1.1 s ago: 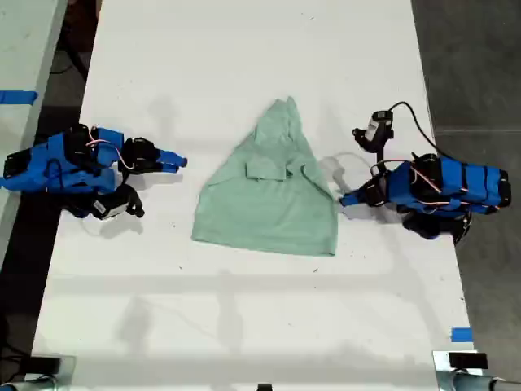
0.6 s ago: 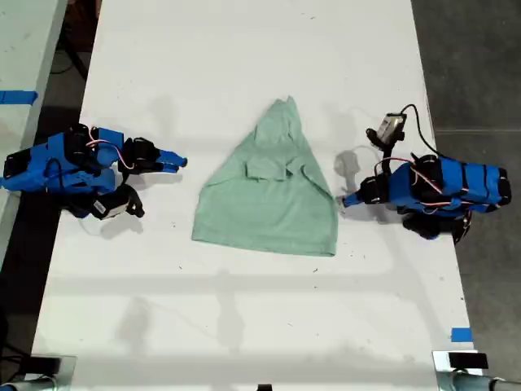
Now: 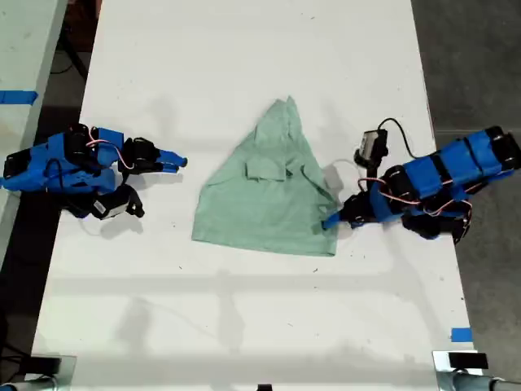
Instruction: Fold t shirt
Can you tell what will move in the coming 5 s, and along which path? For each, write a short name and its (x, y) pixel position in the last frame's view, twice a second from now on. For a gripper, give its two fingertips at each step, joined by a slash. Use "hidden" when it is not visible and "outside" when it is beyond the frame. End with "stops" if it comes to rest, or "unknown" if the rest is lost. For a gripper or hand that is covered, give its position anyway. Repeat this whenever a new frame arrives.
mint green t-shirt: (270, 193) (274, 193) (276, 192) (276, 192) (276, 192) (282, 195) (284, 198) (279, 199) (275, 199) stops
robot's right gripper: (351, 225)/(330, 223) (343, 217)/(341, 216) (334, 207)/(333, 207) (297, 199)/(296, 199) (343, 209)/(318, 208) (350, 216)/(341, 215) (352, 208)/(350, 207) (298, 209)/(297, 210) (291, 220)/(270, 225) (333, 205)/(315, 205) (348, 216)/(347, 216)

